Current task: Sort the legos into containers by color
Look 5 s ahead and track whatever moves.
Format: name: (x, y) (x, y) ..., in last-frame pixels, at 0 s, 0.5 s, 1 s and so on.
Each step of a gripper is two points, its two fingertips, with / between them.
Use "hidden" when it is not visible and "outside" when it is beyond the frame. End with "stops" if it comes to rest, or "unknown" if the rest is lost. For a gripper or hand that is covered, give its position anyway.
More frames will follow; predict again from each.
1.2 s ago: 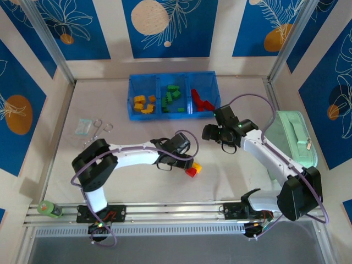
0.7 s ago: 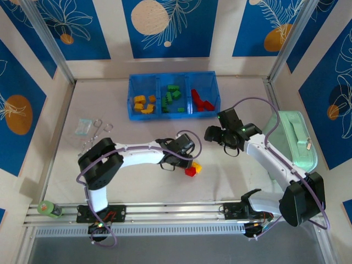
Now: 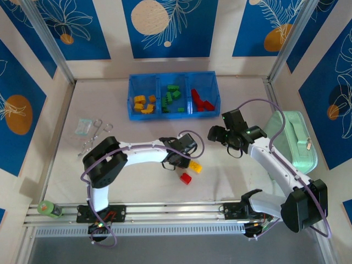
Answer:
red lego brick: (181, 166) hidden hidden hidden (207, 103) stops
square red lego brick: (186, 178) (186, 178) (186, 178) (186, 178) (186, 178) (186, 179) (183, 163) (190, 135) (201, 104) (203, 95) (203, 94)
robot's left gripper: (180, 161)/(185, 163) (194, 119)/(199, 121) (199, 104)/(203, 106) (198, 91)/(211, 96) (177, 88)/(192, 94) (142, 129)/(157, 133) (125, 138)/(141, 140) (135, 149)/(149, 153) (156, 160)/(169, 167) (188, 159)/(201, 169) (186, 164)/(199, 173)
robot's right gripper: (214, 136)/(229, 141) (218, 140)/(233, 146) (220, 150)/(235, 157) (208, 157)/(226, 160) (189, 172)/(207, 168) (181, 180)/(194, 174) (180, 169)/(185, 167) (198, 99)/(203, 99) (197, 92)/(212, 93) (209, 98)/(228, 100) (214, 117)/(232, 120)

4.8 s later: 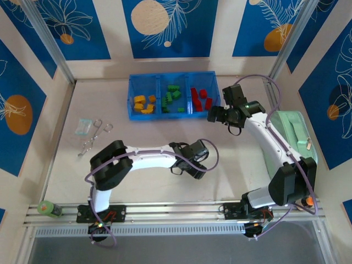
robot's left gripper: (188, 163)/(200, 172) (188, 163)/(201, 172) (189, 163)/(198, 169) (165, 130)/(174, 133) (136, 85)/(148, 85) (123, 91)/(141, 91) (95, 129)/(117, 128) (92, 147)/(113, 146) (99, 136)/(119, 135) (101, 129)/(121, 129) (98, 123)/(118, 122)
robot's right gripper: (213, 117)/(231, 120) (215, 122)/(232, 125) (219, 125)/(237, 130) (219, 130)/(236, 135) (218, 132)/(235, 137) (220, 130)/(238, 135) (229, 138)/(249, 142) (233, 144)/(253, 148) (229, 134)/(248, 136) (228, 123)/(247, 125) (227, 120)/(246, 122)

